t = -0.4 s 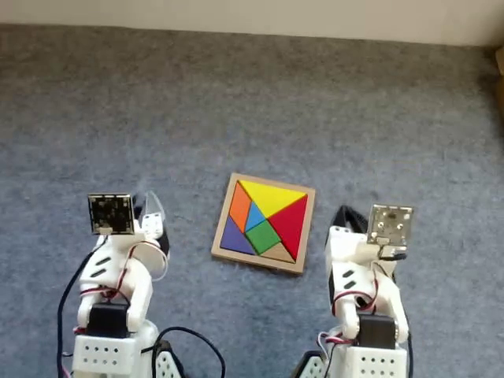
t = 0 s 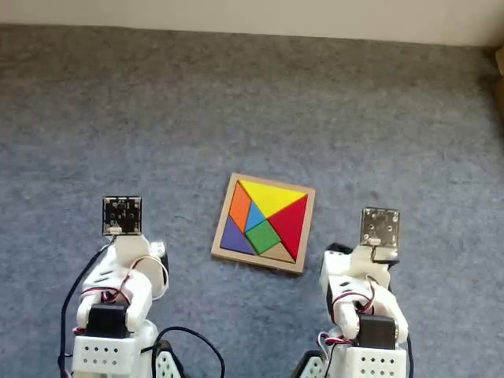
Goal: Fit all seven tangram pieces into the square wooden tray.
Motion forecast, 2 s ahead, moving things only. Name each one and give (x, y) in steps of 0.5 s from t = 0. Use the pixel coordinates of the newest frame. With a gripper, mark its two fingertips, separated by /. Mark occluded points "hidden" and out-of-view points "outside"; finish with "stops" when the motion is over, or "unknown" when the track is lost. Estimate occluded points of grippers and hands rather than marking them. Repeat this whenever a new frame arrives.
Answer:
left gripper: (140, 234)/(132, 235) (138, 263)/(131, 262) stops
right gripper: (351, 248)/(345, 248) (358, 273)/(351, 273) stops

